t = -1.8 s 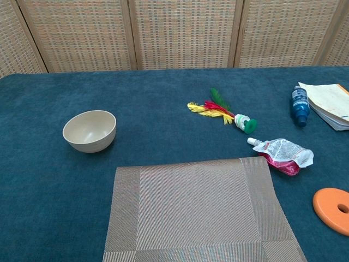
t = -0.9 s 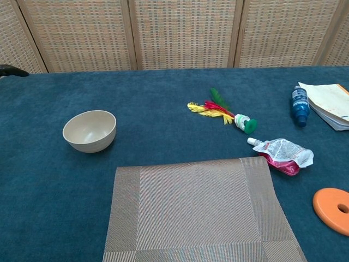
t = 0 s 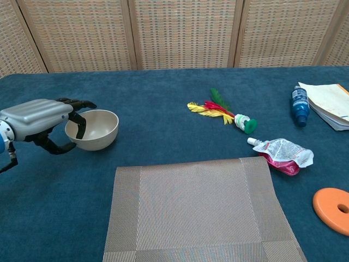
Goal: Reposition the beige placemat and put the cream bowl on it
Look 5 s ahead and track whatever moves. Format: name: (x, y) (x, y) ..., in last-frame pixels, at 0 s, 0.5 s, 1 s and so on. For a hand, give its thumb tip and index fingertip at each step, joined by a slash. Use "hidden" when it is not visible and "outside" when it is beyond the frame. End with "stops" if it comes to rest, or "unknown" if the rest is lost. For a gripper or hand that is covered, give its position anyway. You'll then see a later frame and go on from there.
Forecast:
cream bowl: (92, 130) (76, 109) (39, 109) (25, 109) stops
beige woven placemat: (198, 216) (198, 216) (198, 216) (198, 216) (198, 216) (198, 216) (198, 216) (198, 216) (200, 215) (202, 214) (205, 211)
left robot hand: (75, 145)/(79, 138) (56, 117)/(59, 111) (26, 117)/(35, 91) (28, 105)/(43, 60) (44, 175)/(76, 137) (51, 237)/(98, 215) (67, 261)/(114, 254) (99, 261)/(131, 261) (115, 261)/(148, 259) (123, 261)/(152, 261) (128, 261)/(147, 261)

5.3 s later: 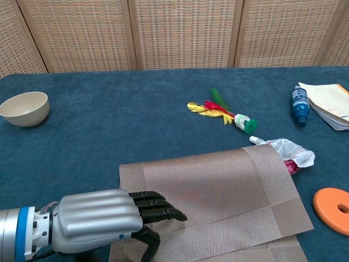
beige woven placemat: (206, 210) (206, 209) (201, 180) (187, 185) (164, 180) (164, 181) (164, 181) (164, 181) (164, 181) (162, 180) (159, 177)
left robot hand: (131, 261)/(145, 261) (143, 234)/(149, 237) (142, 106)/(145, 103) (107, 94)/(110, 91) (77, 104)/(88, 76) (19, 98)/(32, 40) outside outside outside outside outside
right robot hand: outside outside outside outside outside outside (316, 192)/(254, 129) (295, 206)/(230, 150) (279, 224)/(211, 174) (269, 226)/(204, 177) (255, 219)/(195, 170)

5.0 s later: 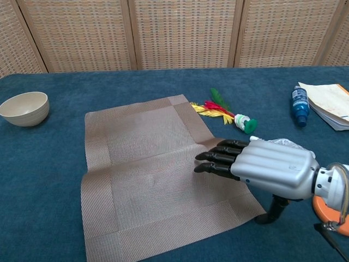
beige woven placemat: (159, 177) (154, 175) (157, 176) (157, 177) (181, 175) (225, 165) (250, 160) (240, 166) stops
colourful feather shuttlecock: (225, 112) (225, 112) (225, 112) (225, 112) (225, 112) (226, 111) (230, 108) stops
left robot hand: outside outside outside outside outside outside outside outside (23, 153)/(62, 91) (82, 186)/(139, 136) (107, 197)/(164, 158)
right robot hand: (255, 219)/(195, 170) (239, 201)/(204, 182) (243, 203)/(237, 201) (241, 202)/(239, 202) (287, 171)/(284, 171) (320, 104)/(315, 106) (326, 63)/(310, 57) (341, 55)/(288, 23) outside outside outside

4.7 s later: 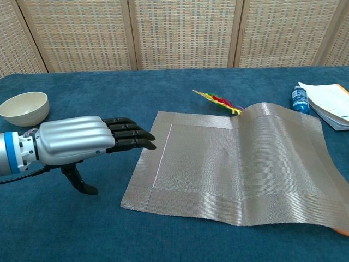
beige woven placemat: (240, 166) (240, 166) (240, 166) (244, 165) (247, 164) (247, 164) (244, 166) (225, 177) (197, 188) (190, 202) (188, 204)
left robot hand: (97, 192)/(155, 147) (113, 200)/(170, 164) (125, 200)/(178, 168) (136, 195)/(177, 176) (146, 191)/(171, 184) (150, 188)/(156, 191) (142, 187)/(147, 190) (103, 184)/(109, 186) (64, 187)/(71, 189) (58, 225)/(63, 230) (40, 245)/(90, 213)

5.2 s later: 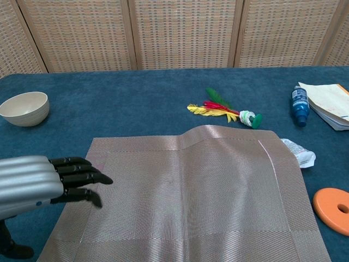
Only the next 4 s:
cream bowl: (25, 109) (25, 109) (25, 109) (25, 109) (26, 109) (75, 93) (164, 141) (185, 172) (182, 182)
left robot hand: (33, 253)/(101, 207) (31, 148)/(75, 86) (9, 130)/(33, 90) (14, 135)/(29, 109) (13, 121)/(14, 115) (55, 104)/(57, 98) (134, 151)/(138, 147) (155, 183)/(159, 182) (146, 197)/(189, 150)

